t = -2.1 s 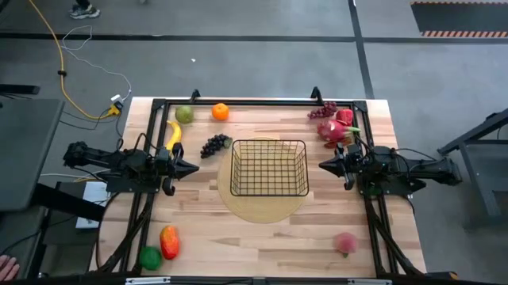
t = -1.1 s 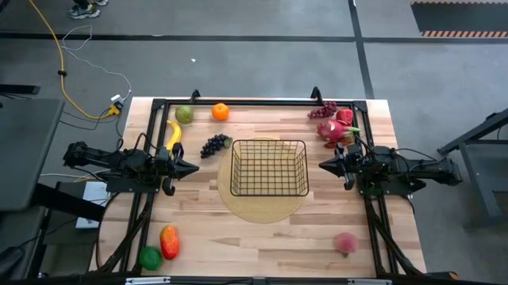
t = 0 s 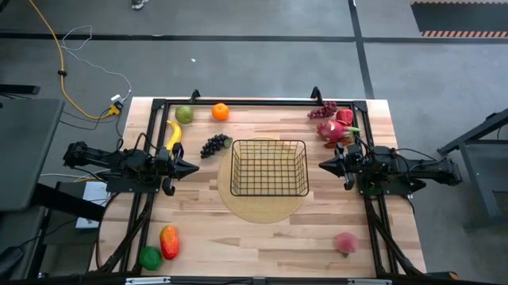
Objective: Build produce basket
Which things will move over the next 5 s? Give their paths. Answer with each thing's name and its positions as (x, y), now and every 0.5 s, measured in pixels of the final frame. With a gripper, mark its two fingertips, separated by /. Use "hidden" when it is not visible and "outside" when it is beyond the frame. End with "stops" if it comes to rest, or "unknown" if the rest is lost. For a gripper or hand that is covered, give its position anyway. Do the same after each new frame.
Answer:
pink peach: (346, 243) (346, 243) (346, 243) (346, 243) (346, 243) (346, 243) (346, 243) (346, 243) hidden hidden (287, 191)
robot's right gripper: (318, 166)/(318, 166) (318, 166)/(318, 166) (327, 142)/(327, 142) (327, 138)/(326, 134) (326, 161)/(328, 151) (337, 211)/(352, 202) (348, 245)/(365, 235) (345, 250)/(361, 241) (342, 245)/(358, 237) (342, 244)/(353, 237) (292, 211)/(295, 202)

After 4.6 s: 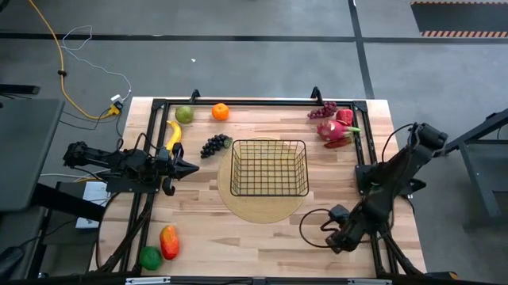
pink peach: hidden (287, 191) (279, 171) (290, 169) (294, 166) (293, 165) (293, 164) (289, 159) (280, 160) (280, 158) (279, 153)
robot's right gripper: (336, 245)/(346, 237) (287, 199)/(289, 189) (281, 180)/(282, 168) (297, 177)/(298, 166) (294, 175)/(294, 165) (293, 173)/(293, 163) (293, 173)/(293, 162) (291, 165)/(292, 155) (278, 167)/(282, 158) (279, 165)/(288, 159) (277, 161)/(286, 156)

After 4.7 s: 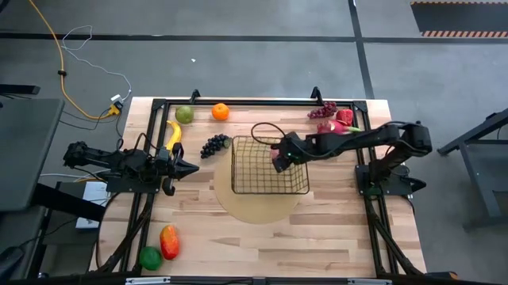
pink peach: (279, 153) (279, 153) (271, 150) (273, 158) (274, 165) (277, 169) (278, 169) (278, 170) (279, 171) stops
robot's right gripper: (278, 162)/(288, 157) (276, 161)/(286, 157) (268, 158)/(276, 151) (248, 152)/(252, 141) (275, 169)/(276, 156) (283, 180)/(286, 168) (281, 179)/(284, 168) (284, 181)/(287, 169) (284, 180)/(287, 169) (285, 183)/(287, 167) (283, 175)/(289, 156)

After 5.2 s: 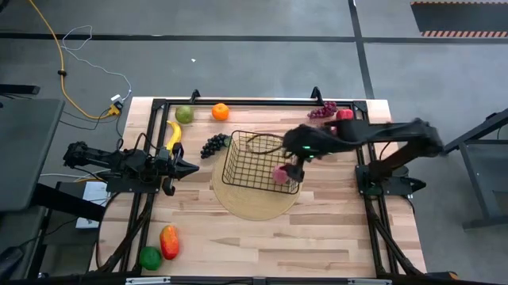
robot's left gripper: (199, 169)/(199, 169) (195, 160)/(195, 160) (193, 151)/(193, 151) (193, 152)/(193, 152) (190, 142)/(190, 143) (186, 127)/(195, 133) (165, 134)/(180, 138) (165, 139)/(181, 141) (166, 138)/(181, 142) (171, 140)/(183, 143) (176, 142)/(180, 143)
robot's right gripper: (280, 168)/(287, 147) (297, 172)/(302, 152) (318, 157)/(310, 141) (313, 144)/(310, 135) (307, 143)/(307, 143) stops

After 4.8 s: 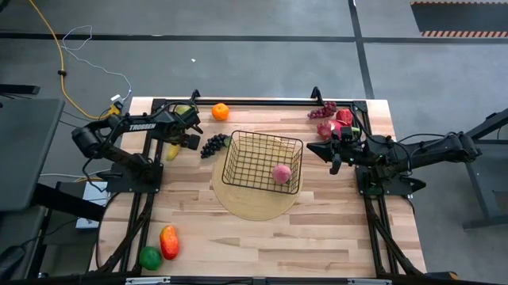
yellow banana: (175, 140) (189, 134) (203, 128) (223, 131) (245, 134) (268, 152) (263, 157) (258, 163) (253, 168) (254, 172) (255, 173)
robot's left gripper: (175, 141)/(181, 143) (178, 137)/(183, 138) (199, 122)/(202, 123) (225, 136)/(227, 140) (245, 141)/(247, 146) (260, 157)/(261, 163) (252, 163)/(253, 168) (253, 165)/(254, 171) (254, 166)/(255, 173) (253, 165)/(255, 174) (254, 161)/(257, 172)

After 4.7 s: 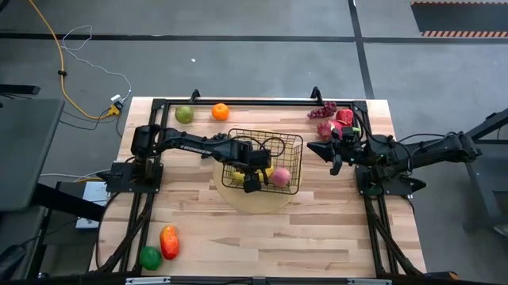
robot's left gripper: (253, 164)/(255, 175) (257, 156)/(259, 168) (257, 146)/(260, 158) (235, 119)/(238, 131) (203, 119)/(204, 130) stops
robot's right gripper: (307, 144)/(307, 144) (307, 144)/(307, 144) (307, 144)/(307, 144) (307, 144)/(307, 144) (307, 144)/(307, 144) (307, 144)/(307, 144) (307, 144)/(307, 144) (324, 144)/(334, 141) (326, 150)/(336, 154) (328, 141)/(336, 149) (325, 142)/(334, 150)

